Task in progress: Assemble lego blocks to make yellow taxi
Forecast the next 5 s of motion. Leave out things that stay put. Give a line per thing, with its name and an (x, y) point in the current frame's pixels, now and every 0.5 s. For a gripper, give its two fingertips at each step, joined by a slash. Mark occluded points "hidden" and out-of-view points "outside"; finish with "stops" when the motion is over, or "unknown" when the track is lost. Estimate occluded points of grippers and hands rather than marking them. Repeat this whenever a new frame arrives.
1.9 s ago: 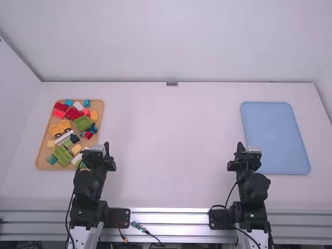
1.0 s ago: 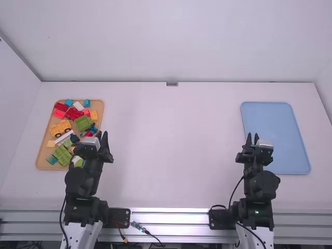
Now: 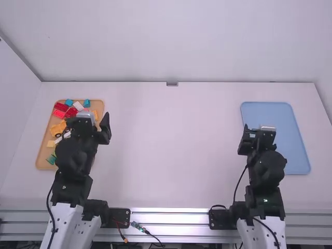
robot's left gripper: (92, 113)/(107, 113) (86, 93)/(109, 94) (90, 97)/(115, 96) (91, 93)/(115, 92) (84, 99)/(107, 95) (73, 109)/(96, 102) (46, 120)/(70, 112) (36, 115)/(61, 114) (35, 112)/(58, 119) (43, 118)/(60, 130) (50, 118)/(60, 130)
robot's right gripper: (246, 125)/(259, 126) (239, 119)/(259, 118) (234, 113)/(261, 112) (235, 91)/(263, 89) (219, 95)/(243, 92) (206, 99)/(227, 96) (207, 99)/(228, 95) (208, 98)/(229, 94) (208, 98)/(229, 94) (207, 98)/(228, 94) (204, 99)/(225, 94)

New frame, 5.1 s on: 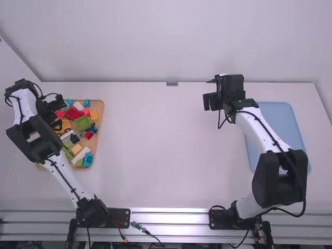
yellow wheeled car base: (61, 128) (61, 128) (61, 128) (61, 128) hidden hidden hidden hidden hidden (69, 113) (88, 116)
robot's left gripper: (50, 117)/(60, 130) (61, 117)/(68, 131) (59, 120)/(68, 132) (61, 118)/(69, 132) (65, 124)/(71, 134) (63, 122)/(70, 135) (60, 125)/(67, 136) (62, 124)/(68, 134) (63, 125)/(68, 132) (66, 114)/(72, 122) (80, 103)/(86, 110)

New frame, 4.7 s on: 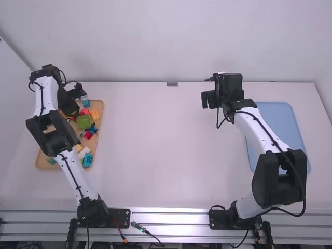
yellow wheeled car base: (69, 113) (100, 118) (131, 123) (147, 131) (154, 140) (160, 149) stops
robot's left gripper: (69, 109)/(76, 117) (91, 103)/(97, 110) (119, 111)/(122, 121) (161, 131)/(161, 142) (168, 144)/(168, 156) (165, 146)/(165, 158) (163, 134)/(163, 153) (97, 97)/(113, 112) (33, 125)/(57, 116) (38, 147)/(45, 126) (44, 148)/(50, 128)
robot's right gripper: (203, 96)/(223, 91) (203, 96)/(223, 91) (206, 96)/(227, 92) (213, 96)/(234, 93) (216, 96)/(237, 93) stops

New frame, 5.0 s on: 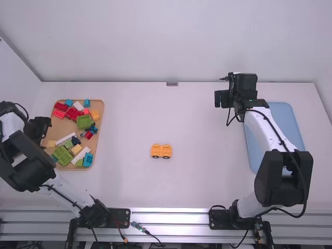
robot's left gripper: (44, 148)/(50, 128) (47, 151)/(53, 132) (49, 151)/(54, 138) (49, 152)/(54, 138) (49, 149)/(53, 138) (50, 147)/(54, 137) (52, 147)/(54, 140) (54, 147)/(56, 142) (51, 137)/(53, 132) (96, 120)/(99, 115) (121, 133)/(123, 128)

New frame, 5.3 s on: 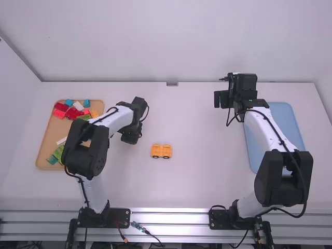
robot's left gripper: (131, 143)/(133, 138) (133, 149)/(135, 144) (132, 153)/(134, 148) (133, 154)/(135, 148) (133, 155)/(135, 149) (134, 159)/(138, 144) (129, 160)/(139, 142) (128, 126)/(149, 122) (132, 104)/(147, 119) (146, 122)/(143, 143) (145, 120)/(144, 142)
robot's right gripper: (215, 96)/(236, 93) (215, 96)/(236, 93) (214, 96)/(236, 93) (214, 96)/(235, 93) (214, 96)/(235, 93) (214, 96)/(235, 93) (214, 96)/(235, 93) (214, 96)/(235, 93) (213, 97)/(234, 94) (196, 119)/(206, 105) (178, 136)/(178, 114)

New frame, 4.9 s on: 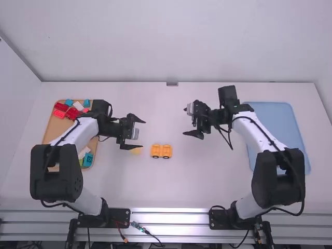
robot's left gripper: (145, 122)/(143, 145) (145, 129)/(144, 150) (139, 138)/(136, 159) (138, 142)/(133, 162) (139, 142)/(135, 161) (140, 145)/(137, 158) (139, 146)/(137, 157) (139, 148)/(137, 155) (139, 149)/(138, 155) stops
robot's right gripper: (182, 133)/(183, 111) (171, 146)/(174, 125) (167, 154)/(169, 134) (166, 159)/(166, 138) (166, 159)/(166, 139) (166, 160)/(167, 140) (166, 161)/(167, 140) (166, 162)/(167, 141) (166, 161)/(167, 141) (165, 162)/(166, 141) (162, 160)/(165, 141)

